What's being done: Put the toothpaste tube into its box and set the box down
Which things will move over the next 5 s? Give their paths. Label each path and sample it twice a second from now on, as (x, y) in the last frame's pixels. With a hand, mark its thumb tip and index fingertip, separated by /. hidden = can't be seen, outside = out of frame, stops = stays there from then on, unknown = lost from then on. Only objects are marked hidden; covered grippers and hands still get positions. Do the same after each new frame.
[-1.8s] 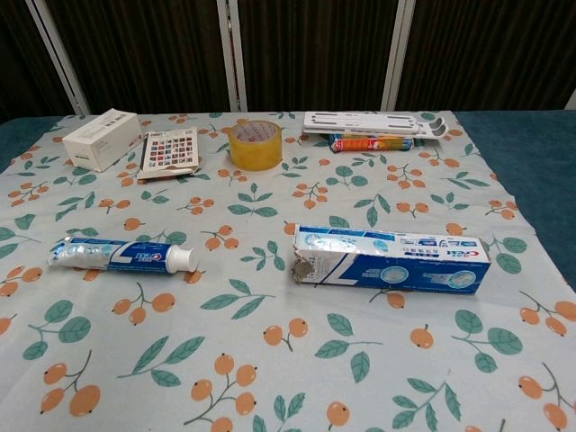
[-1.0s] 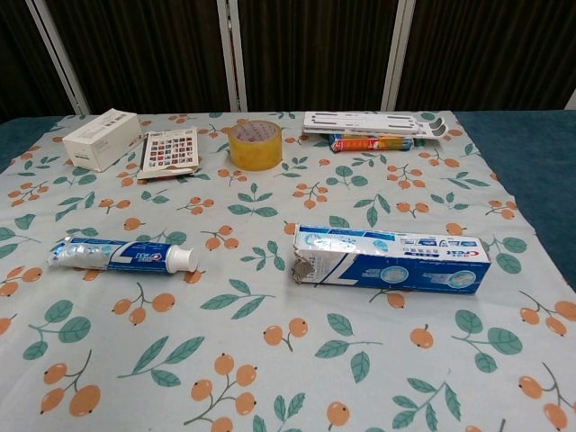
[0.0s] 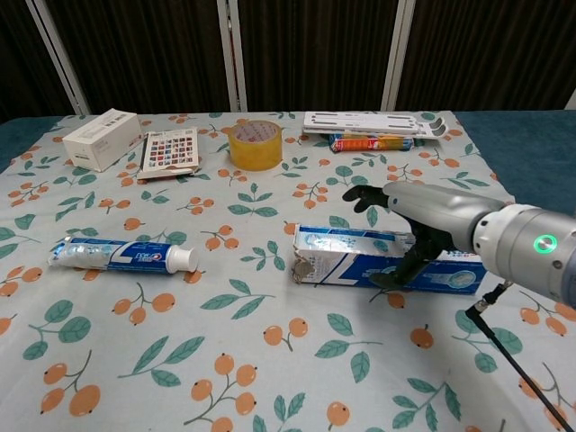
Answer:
blue and white toothpaste box: (390, 259) (401, 259) (427, 236) (478, 174) (503, 137) (513, 125) (521, 112) (538, 123) (531, 139) (528, 146) (530, 141)
toothpaste tube with white cap: (123, 256) (123, 256) (123, 256) (123, 256) (123, 256) (124, 258) (119, 219) (124, 72) (211, 44) (293, 30) (354, 36)
left robot hand: outside outside outside outside (52, 254)/(84, 203) (95, 270)/(112, 238) (99, 229)/(104, 203) (101, 85)/(106, 50) (180, 50)/(192, 20) (252, 32)/(268, 3) (304, 32)/(321, 3)
right robot hand: (371, 278)/(344, 197) (385, 274)/(369, 210) (413, 251)/(408, 194) (466, 195)/(471, 126) (499, 161)/(515, 87) (508, 150)/(529, 73) (518, 138)/(541, 57) (543, 152)/(568, 70) (535, 169)/(557, 85) (532, 177)/(552, 92) (535, 172)/(556, 87)

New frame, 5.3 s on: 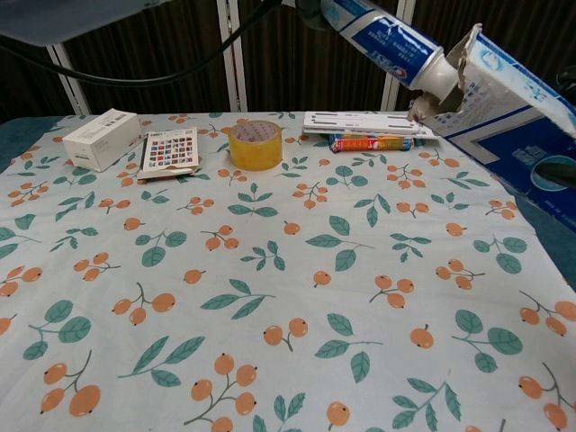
blue and white toothpaste box: (530, 139) (525, 133) (521, 72) (547, 22) (557, 32) (563, 34) hidden hidden hidden hidden (568, 31)
toothpaste tube with white cap: (381, 38) (410, 50) hidden hidden hidden hidden hidden hidden hidden hidden hidden
left robot hand: (324, 27)/(344, 2) (360, 31)/(382, 3) outside outside outside outside outside outside outside outside outside
right robot hand: (536, 169)/(558, 85) (531, 161)/(556, 77) (512, 81)/(553, 4) outside outside outside outside outside outside outside outside

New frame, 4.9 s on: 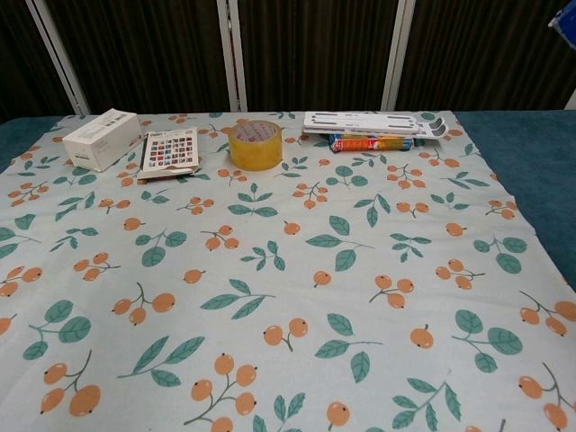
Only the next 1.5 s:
blue and white toothpaste box: (569, 22) (566, 67) (544, 170) (499, 235)
right robot hand: outside outside (509, 209)/(565, 151) (469, 238)/(486, 174)

